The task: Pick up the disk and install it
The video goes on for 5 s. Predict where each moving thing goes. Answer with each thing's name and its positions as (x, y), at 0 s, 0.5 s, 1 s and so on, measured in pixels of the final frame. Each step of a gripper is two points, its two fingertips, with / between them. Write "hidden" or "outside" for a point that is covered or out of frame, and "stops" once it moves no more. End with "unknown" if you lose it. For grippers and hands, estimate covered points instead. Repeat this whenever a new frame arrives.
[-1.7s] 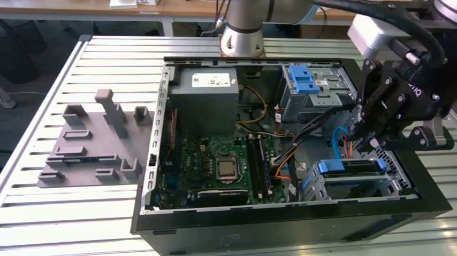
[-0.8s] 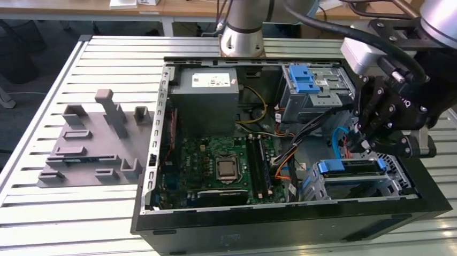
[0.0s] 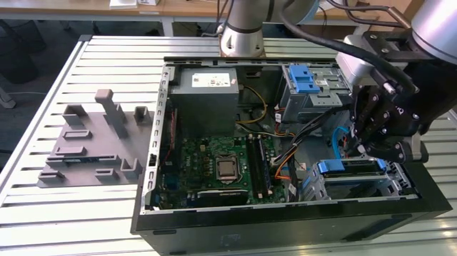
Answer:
gripper: (352, 153)/(352, 153) (350, 155)/(350, 156) (348, 158)/(348, 158) (346, 160)/(346, 160) (345, 161)/(345, 161) (345, 162)/(345, 162) (344, 163)/(344, 163) (343, 164)/(343, 165) stops

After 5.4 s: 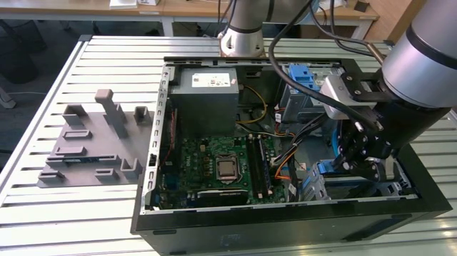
gripper: (340, 168)/(340, 168) (339, 168)/(339, 169) (341, 167)/(341, 167) (341, 166)/(341, 166) (342, 165)/(342, 166) (342, 164)/(343, 165) (343, 163)/(344, 164) (345, 162)/(345, 162) (346, 160)/(346, 160) (348, 158)/(348, 159) (351, 158)/(351, 158)

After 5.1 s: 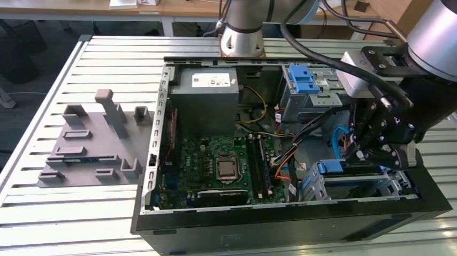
gripper: (351, 158)/(352, 158) (357, 157)/(357, 157) (361, 156)/(361, 156) (361, 155)/(361, 155) (361, 151)/(361, 151) (363, 147)/(363, 147) (368, 146)/(369, 146) (373, 143)/(374, 144) (373, 141)/(373, 141) (373, 140)/(373, 140) (372, 137)/(372, 137)

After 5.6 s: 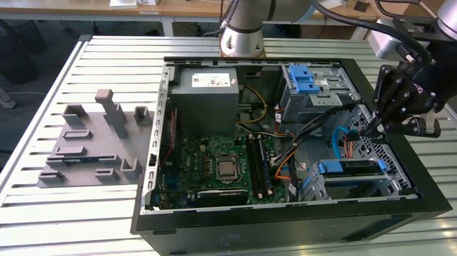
gripper: (372, 133)/(372, 134) (372, 130)/(372, 131) (372, 129)/(372, 129) (371, 128)/(372, 130) (370, 126)/(373, 133) (368, 124)/(371, 130) (367, 125)/(370, 131) (367, 126)/(369, 132) (368, 127)/(370, 133) (368, 129)/(370, 135) (368, 131)/(369, 134)

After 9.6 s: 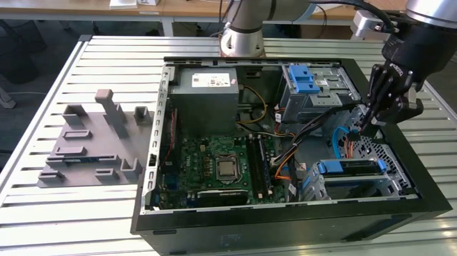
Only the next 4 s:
gripper: (367, 127)/(369, 133) (368, 130)/(369, 133) (367, 132)/(368, 135) (368, 134)/(369, 137) (369, 136)/(371, 139) (370, 138)/(372, 141) (368, 137)/(370, 140) (368, 138)/(369, 141) (369, 141)/(370, 144)

